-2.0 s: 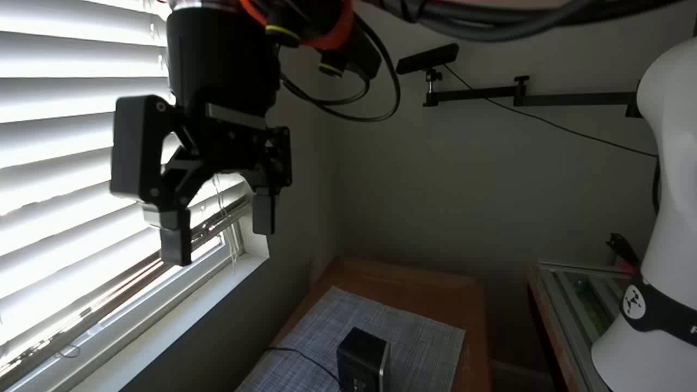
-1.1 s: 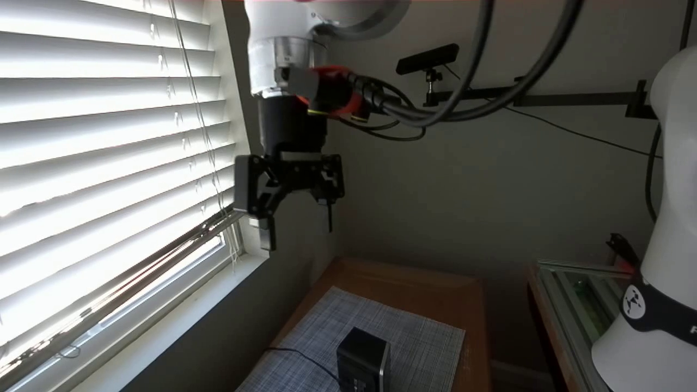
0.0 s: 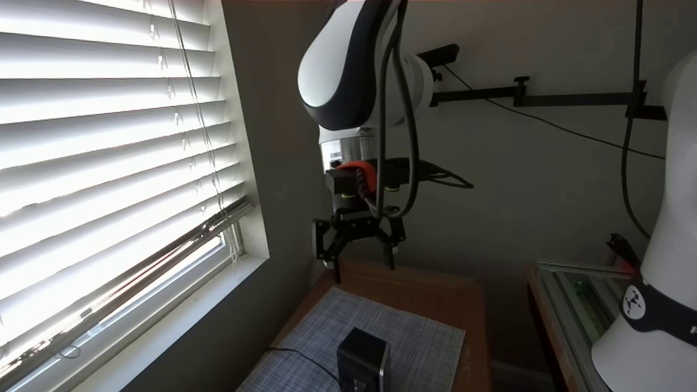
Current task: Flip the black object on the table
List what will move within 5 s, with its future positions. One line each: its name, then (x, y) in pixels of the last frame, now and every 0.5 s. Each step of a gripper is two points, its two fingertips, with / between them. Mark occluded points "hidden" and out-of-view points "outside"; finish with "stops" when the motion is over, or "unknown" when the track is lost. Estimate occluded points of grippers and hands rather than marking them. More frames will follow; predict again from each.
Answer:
gripper: (388, 267)/(341, 280) (402, 292)/(350, 299) (412, 324)/(358, 317) (414, 339)/(363, 324) (410, 342)/(361, 324) (401, 346)/(354, 327) (400, 350)/(353, 330) (398, 352)/(353, 332) (395, 356)/(351, 334) (389, 359)/(353, 341) (388, 359)/(352, 341)

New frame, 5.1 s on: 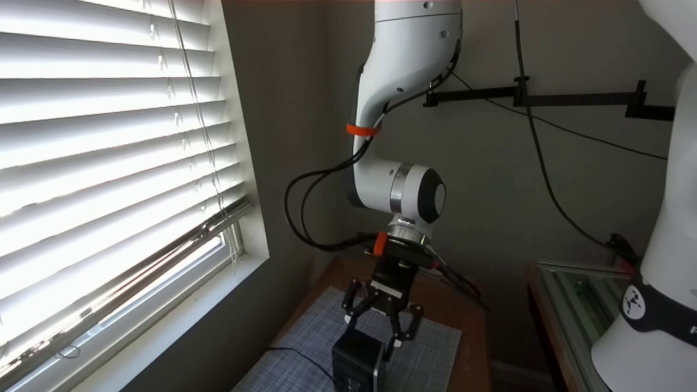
black alarm clock: (358, 365) (359, 357) (360, 348) (360, 339) (360, 330) (360, 327) (361, 331) (358, 334) (349, 344) (343, 354) (343, 354)
gripper: (388, 359)/(352, 341) (380, 346)/(343, 328) (389, 334)/(349, 324) (392, 323)/(353, 319) (381, 311)/(345, 308) (377, 316)/(341, 313) (377, 319)/(342, 318) (372, 322)/(337, 317) (369, 326)/(333, 320) (370, 325)/(328, 318) (362, 311)/(318, 305)

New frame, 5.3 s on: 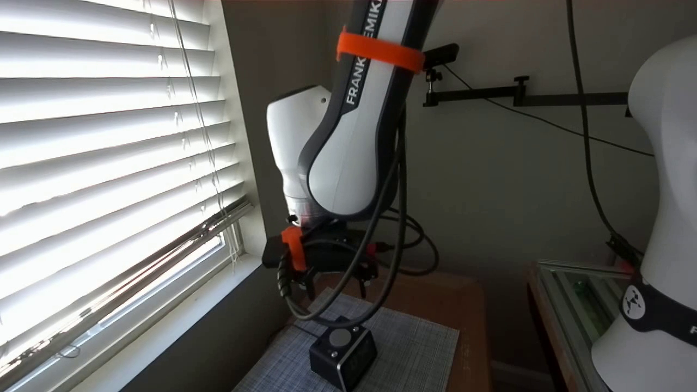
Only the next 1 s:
gripper: (361, 293)/(315, 295) (367, 262)/(319, 279) (376, 241)/(337, 271)

